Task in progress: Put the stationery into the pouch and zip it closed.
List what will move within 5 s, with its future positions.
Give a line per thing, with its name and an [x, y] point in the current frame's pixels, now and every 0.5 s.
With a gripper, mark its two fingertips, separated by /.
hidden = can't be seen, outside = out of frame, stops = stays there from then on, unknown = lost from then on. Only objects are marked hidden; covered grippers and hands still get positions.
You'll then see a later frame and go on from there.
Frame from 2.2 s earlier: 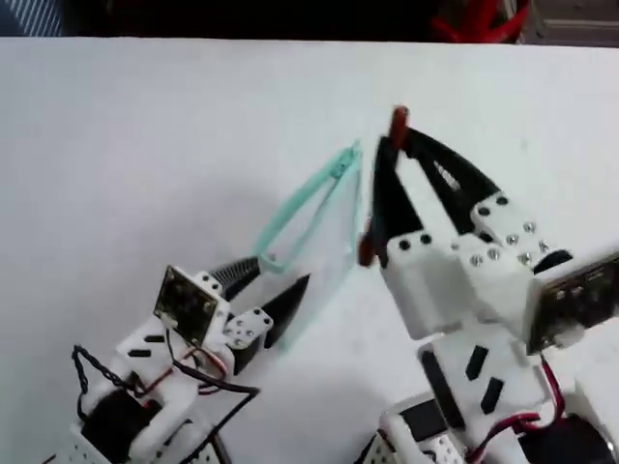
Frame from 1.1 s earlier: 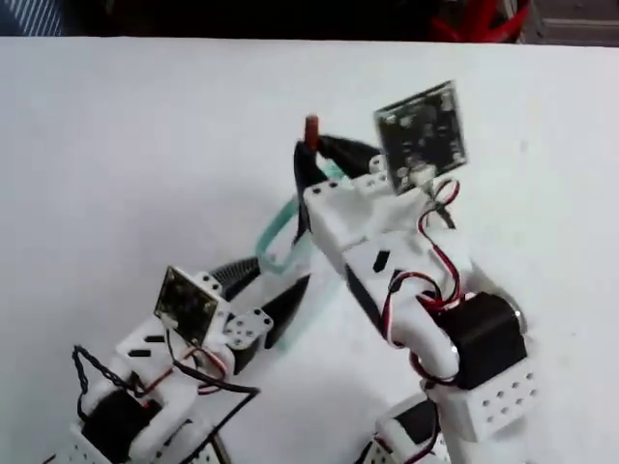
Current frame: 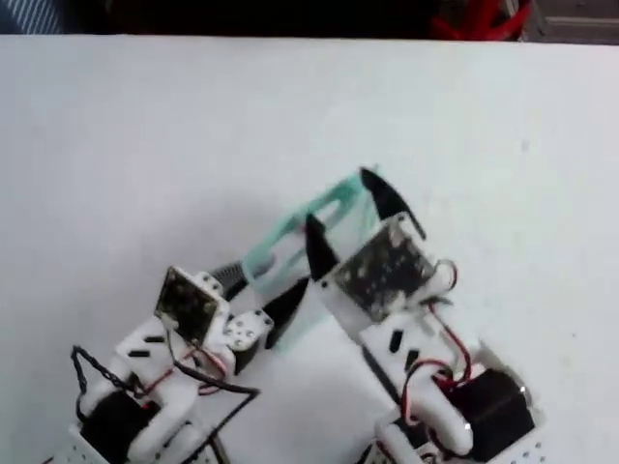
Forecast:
dark red pen: [295, 239] [292, 252] [289, 264] [312, 271] [314, 273] [314, 274] [314, 273] [314, 272] [313, 274] [306, 274] [300, 274]
clear zip pouch with teal trim: [309, 254] [309, 255] [309, 255] [320, 261] [322, 262] [322, 262] [322, 261] [321, 260] [321, 262] [317, 263] [312, 263]
left gripper: [265, 259]/[309, 276] [269, 262]/[306, 275] [274, 265]/[302, 274] [289, 268]/[307, 282] stops
right gripper: [309, 213]/[362, 167] [379, 204]/[437, 181] [448, 196]/[512, 195] [458, 226]/[524, 223] [411, 250]/[473, 230] [386, 241]/[445, 209] [377, 224]/[417, 202] [378, 210]/[407, 197] [397, 214]/[455, 190] [372, 218]/[414, 201] [347, 223]/[374, 211]

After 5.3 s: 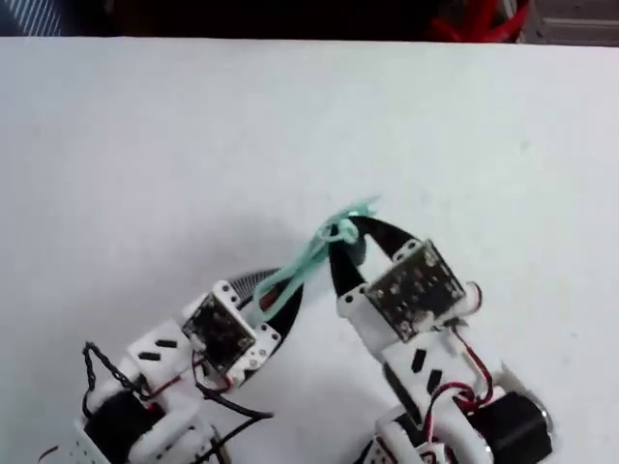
dark red pen: [296, 275] [295, 278] [294, 288] [294, 287] [294, 287] [294, 287] [304, 285] [315, 283] [320, 285] [313, 282] [299, 275]
clear zip pouch with teal trim: [309, 264] [305, 267] [311, 276] [310, 275] [310, 275] [310, 275] [314, 273] [317, 272] [318, 275] [315, 279] [300, 276]
left gripper: [289, 269]/[304, 278] [284, 271]/[298, 281] [288, 276]/[302, 287] [289, 273]/[302, 284] [289, 273]/[302, 284] [289, 273]/[302, 284] [290, 261]/[317, 286] [291, 250]/[332, 287] [294, 241]/[336, 279] [275, 230]/[299, 251] [235, 208]/[249, 220]
right gripper: [332, 225]/[349, 217] [294, 261]/[309, 246] [274, 314]/[287, 292] [287, 352]/[316, 264] [303, 304]/[341, 226] [319, 256]/[367, 188] [328, 257]/[362, 210] [337, 257]/[358, 232] [338, 265]/[352, 252] [334, 269]/[348, 256] [324, 276]/[339, 262]

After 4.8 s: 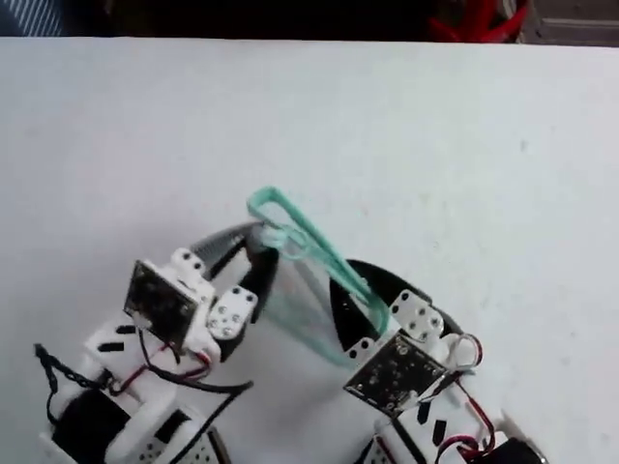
dark red pen: [309, 280] [285, 273] [279, 273] [284, 278] [277, 292] [273, 300] hidden hidden hidden [269, 258] [313, 246]
clear zip pouch with teal trim: [312, 281] [289, 274] [285, 275] [289, 279] [287, 291] [278, 299] [266, 300] [263, 303] [263, 292] [269, 260] [324, 223]
left gripper: [263, 223]/[277, 235] [214, 199]/[230, 211] [223, 204]/[239, 216] [242, 213]/[257, 223] [220, 205]/[236, 214] [191, 188]/[208, 194] [161, 170]/[179, 172] [152, 170]/[169, 171] [144, 178]/[174, 177] [125, 198]/[185, 192] [151, 208]/[206, 204]
right gripper: [331, 271]/[345, 259] [314, 282]/[329, 267] [299, 285]/[323, 261] [290, 290]/[321, 255] [288, 315]/[305, 284] [283, 335]/[290, 307] [281, 351]/[286, 322] [285, 364]/[290, 335] [291, 342]/[298, 315] [308, 271]/[319, 253] [385, 212]/[401, 209]

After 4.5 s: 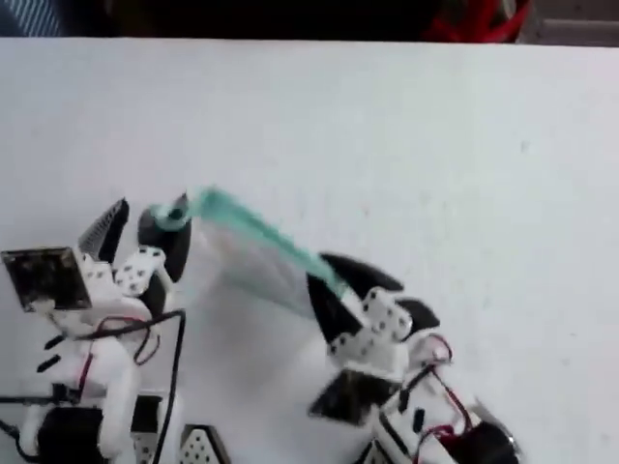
dark red pen: [269, 258] [313, 246] [334, 252] [317, 281] [305, 295] [307, 294] [305, 292] [302, 283] [300, 276] stops
clear zip pouch with teal trim: [269, 260] [324, 223] [347, 228] [337, 262] [329, 276] [329, 276] [329, 275] [326, 268] [325, 262] stops
left gripper: [125, 198]/[185, 192] [151, 208]/[206, 204] [178, 212]/[225, 213] [191, 215]/[233, 217] [181, 213]/[215, 213] [173, 208]/[187, 209] [172, 207]/[177, 208] [172, 206]/[177, 206] [140, 205]/[145, 205] [83, 224]/[90, 224] [84, 254]/[91, 254]
right gripper: [308, 271]/[319, 253] [385, 212]/[401, 209] [417, 224]/[436, 221] [414, 264]/[433, 246] [382, 302]/[398, 280] [330, 332]/[339, 313] [294, 324]/[300, 307] [298, 294]/[305, 278] [362, 247]/[371, 235] [421, 226]/[429, 223] [389, 256]/[397, 253]

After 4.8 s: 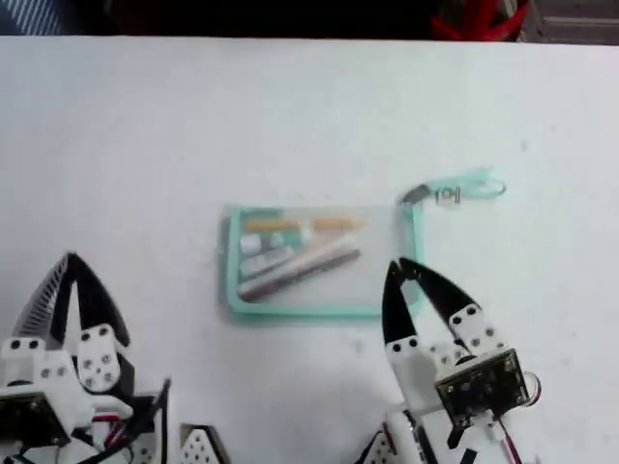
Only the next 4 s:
left gripper: [68, 252]/[74, 252] [109, 257]/[115, 257] [142, 264]/[148, 264] [146, 282]/[152, 282] [150, 299]/[156, 299] [152, 305]/[158, 305] stops
right gripper: [393, 260]/[401, 257] [382, 249]/[391, 247] [373, 248]/[381, 245] [369, 282]/[376, 278] [364, 316]/[371, 311] [363, 330]/[369, 324] stops

